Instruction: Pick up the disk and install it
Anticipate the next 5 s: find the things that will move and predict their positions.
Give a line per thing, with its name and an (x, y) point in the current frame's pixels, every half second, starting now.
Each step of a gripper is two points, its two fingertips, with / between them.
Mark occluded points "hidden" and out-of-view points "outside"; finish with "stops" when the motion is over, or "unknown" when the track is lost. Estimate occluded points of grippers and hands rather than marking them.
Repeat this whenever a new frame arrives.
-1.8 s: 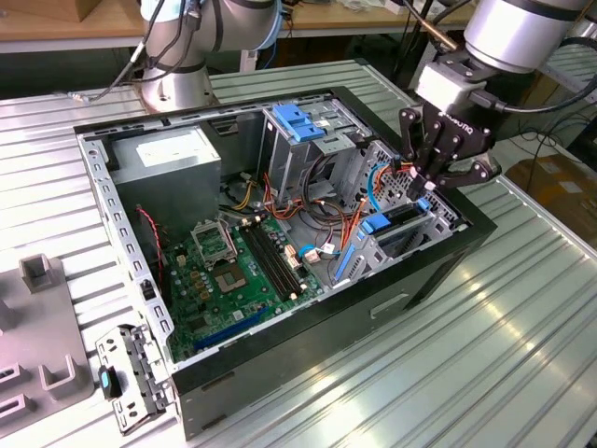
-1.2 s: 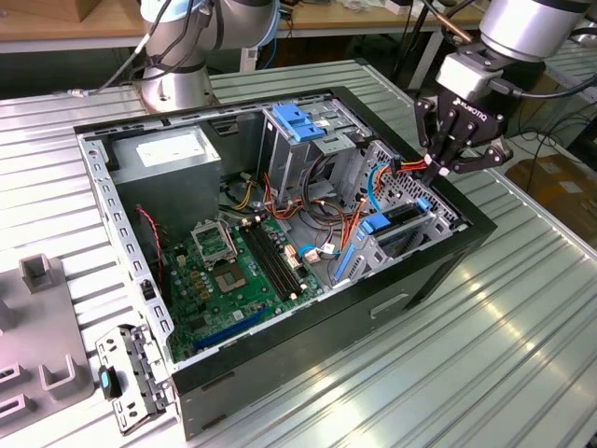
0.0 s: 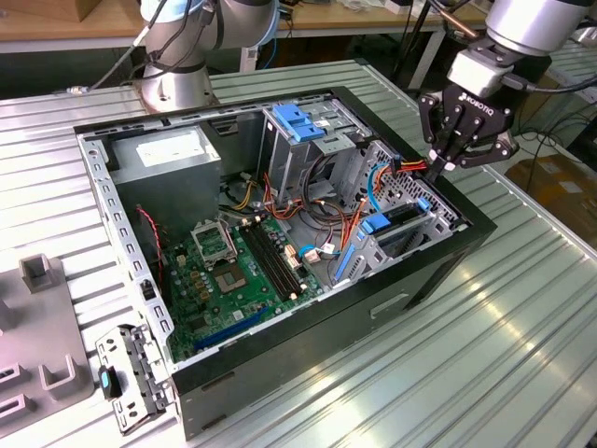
gripper: (437, 175)/(437, 175) (438, 173)/(438, 173) (437, 171)/(438, 171) (434, 166)/(434, 166) (432, 162)/(433, 163) (429, 158)/(433, 160) (425, 153)/(435, 159) stops

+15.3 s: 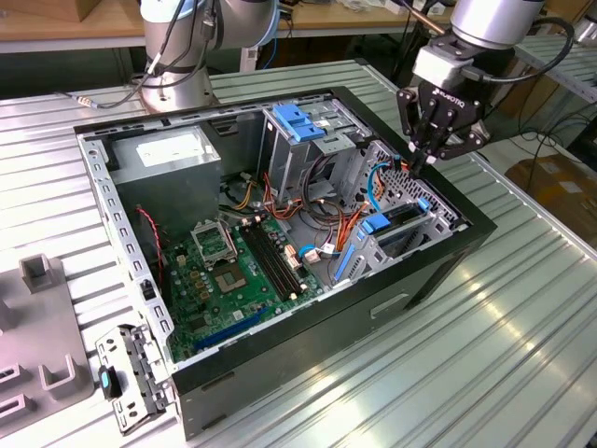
black SATA power connector with coloured wires: (412, 175) (411, 177) (411, 178) (410, 180) (409, 181) (408, 184) (408, 188) (407, 192) (407, 196) (406, 201) (406, 203)
gripper: (418, 168)/(422, 170) (417, 168)/(421, 171) (414, 170)/(418, 173) (413, 171)/(417, 174) (414, 173)/(417, 176) (414, 179)/(418, 182) (415, 184)/(419, 187) (414, 186)/(418, 190) (414, 191)/(417, 194) (413, 195)/(416, 198) (413, 197)/(416, 200)

